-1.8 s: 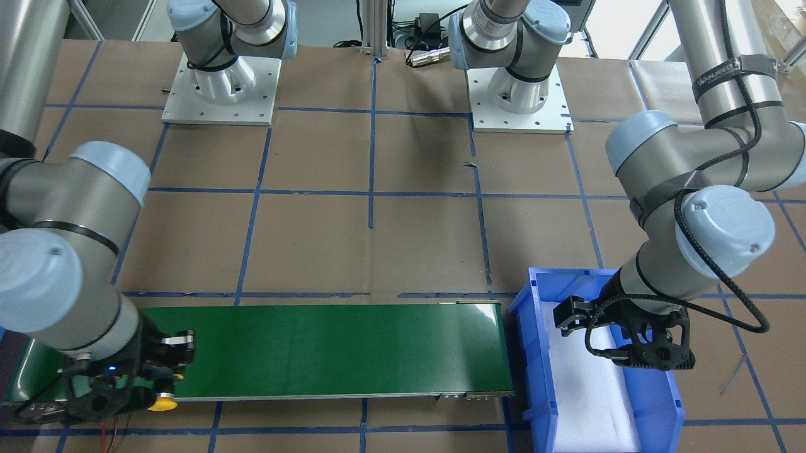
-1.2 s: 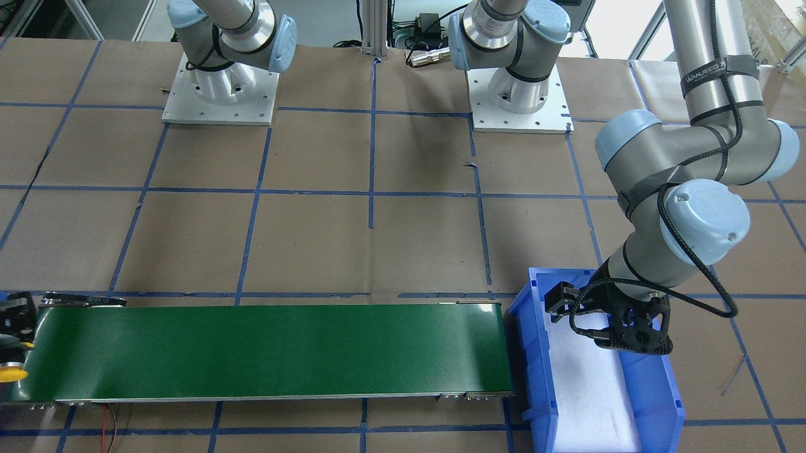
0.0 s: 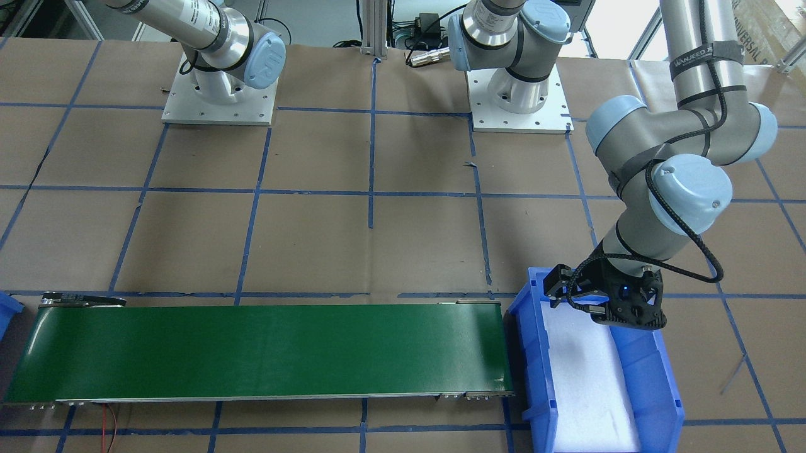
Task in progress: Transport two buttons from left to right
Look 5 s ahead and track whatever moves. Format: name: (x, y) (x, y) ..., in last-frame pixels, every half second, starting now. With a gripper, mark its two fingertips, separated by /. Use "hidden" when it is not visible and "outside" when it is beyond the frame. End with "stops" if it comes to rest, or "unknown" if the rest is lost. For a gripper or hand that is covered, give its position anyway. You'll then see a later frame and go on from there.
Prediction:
robot's left gripper: (604, 309)/(553, 302) (599, 304)/(549, 297) (593, 297)/(545, 290) (592, 292)/(544, 286) (591, 288)/(544, 283) (605, 291)/(557, 288) (614, 291)/(567, 288) (612, 288)/(565, 285) (612, 286)/(565, 284) stops
robot's right gripper: outside outside outside outside outside outside outside outside outside (123, 385)/(63, 402) (193, 309)/(132, 320)

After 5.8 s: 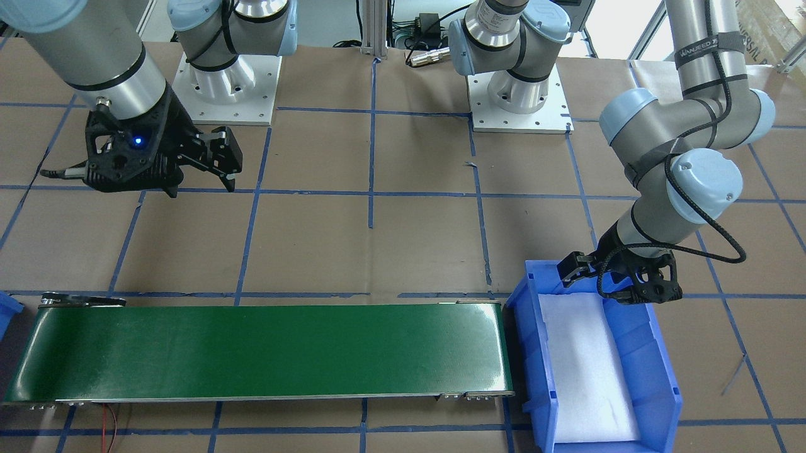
robot's left gripper: (610, 278)/(565, 282) (610, 281)/(565, 284) (604, 281)/(559, 283) (598, 277)/(552, 279) (593, 274)/(548, 276) (591, 273)/(546, 274) (590, 271)/(545, 272) (610, 275)/(562, 277) (636, 242)/(580, 242) (603, 185)/(544, 183) (589, 159)/(532, 158)
robot's right gripper: (230, 189)/(178, 194) (230, 164)/(177, 168) stops

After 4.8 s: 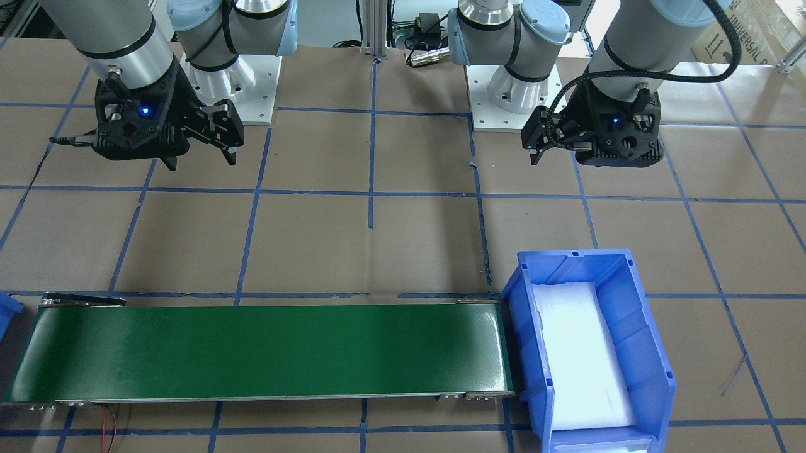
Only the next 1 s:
robot's left gripper: (592, 164)/(534, 162) (589, 157)/(531, 157) (581, 152)/(523, 150)

